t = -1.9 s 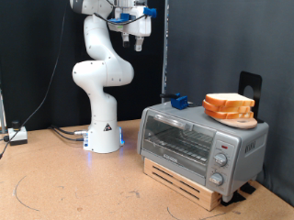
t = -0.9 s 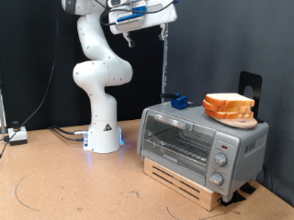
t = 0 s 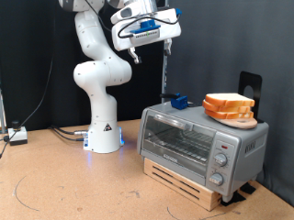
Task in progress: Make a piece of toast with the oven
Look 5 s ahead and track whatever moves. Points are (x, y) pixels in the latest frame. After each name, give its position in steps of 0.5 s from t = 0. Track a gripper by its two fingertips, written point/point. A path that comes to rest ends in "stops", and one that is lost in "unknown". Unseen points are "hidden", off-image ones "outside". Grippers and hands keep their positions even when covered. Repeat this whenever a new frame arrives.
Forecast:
glass oven door with gray handle: (175, 143) (175, 143) (175, 143) (175, 143) (175, 143) (175, 143) (174, 143) (172, 145) (168, 150) (163, 160) (158, 171)
gripper: (141, 62)/(166, 56) (140, 71)/(163, 62) (139, 80)/(161, 71) (142, 91)/(162, 80) (146, 100)/(165, 89) (143, 114)/(161, 103) (140, 126)/(159, 116) (135, 129)/(155, 119) (127, 140)/(150, 132) (131, 148)/(156, 139) (115, 155)/(141, 148)

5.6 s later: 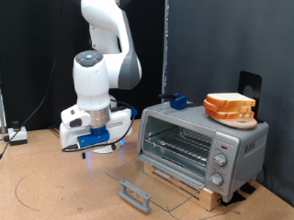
gripper: (85, 156)/(112, 150) (112, 140)/(134, 124) (129, 119)/(148, 102) (143, 109)/(158, 90) (162, 92)/(162, 75) (180, 79)/(172, 68) (184, 64)/(173, 56) (185, 57)/(170, 54) (175, 62)/(161, 57) (175, 68)/(162, 64) (180, 90)/(167, 84)

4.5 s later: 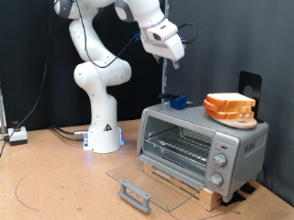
spatula with blue grip block: (179, 101) (179, 101) (179, 101) (179, 101) (179, 101) (179, 101) (179, 101) (178, 100) (179, 90) (172, 93) (158, 92)
gripper: (175, 68)/(162, 64) (180, 90)/(167, 84) (184, 104)/(170, 97) (187, 106)/(172, 100) (190, 105)/(173, 99) (189, 105)/(173, 100) (184, 105)/(173, 101) (183, 103)/(174, 101) (183, 92)/(175, 90) (173, 96)/(168, 94) (153, 95)/(149, 93)

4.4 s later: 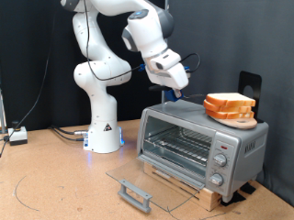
spatula with blue grip block: (175, 93) (161, 93) (147, 92) (142, 92) (150, 95) (162, 95) (169, 94) (172, 96) stops
gripper: (177, 96)/(171, 94) (158, 95)/(153, 93) (137, 94)/(133, 91) (142, 96)/(140, 93) (148, 99)/(145, 96) (162, 98)/(158, 95) (168, 96)/(164, 94) (170, 100)/(166, 96) (173, 101)/(169, 97) (172, 98)/(168, 95) (172, 97)/(168, 94)

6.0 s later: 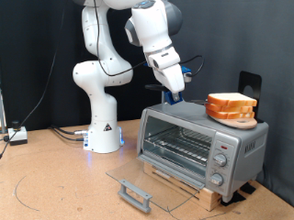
spatula with blue grip block: (177, 96) (184, 97) (191, 99) (195, 102) (198, 101) (200, 99) (202, 96) (203, 94) (196, 93) (190, 93) (167, 93)
slice of bread: (232, 100) (232, 100) (233, 100) (235, 99) (236, 99) (235, 97) (234, 96) (233, 94) (225, 91) (220, 90) (198, 89)
gripper: (176, 99)/(172, 96) (181, 99)/(177, 95) (189, 101)/(186, 98) (193, 106)/(190, 102) (196, 104)/(193, 101) (204, 99)/(200, 96) (209, 95)/(205, 93) (204, 96)/(201, 94) (194, 96)/(192, 94) (189, 96)/(186, 93) (165, 97)/(163, 94)

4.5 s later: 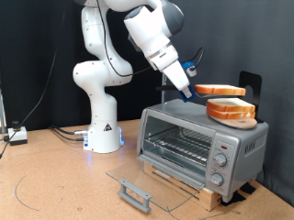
spatula with blue grip block: (190, 93) (167, 93) (139, 93) (112, 91) (103, 97) (108, 111) (116, 127) (126, 138) (144, 136) (150, 134) (139, 136)
slice of bread: (220, 90) (198, 89) (170, 89) (144, 88) (134, 95) (137, 110) (144, 126) (153, 140) (171, 140) (178, 140) (175, 142)
gripper: (189, 96)/(186, 93) (165, 97)/(163, 94) (136, 97)/(136, 94) (108, 94)/(109, 91) (102, 98)/(102, 94) (101, 123)/(100, 118) (110, 139)/(108, 133) (124, 144)/(121, 139) (146, 140)/(141, 135) (151, 138)/(146, 135) (137, 142)/(132, 138)

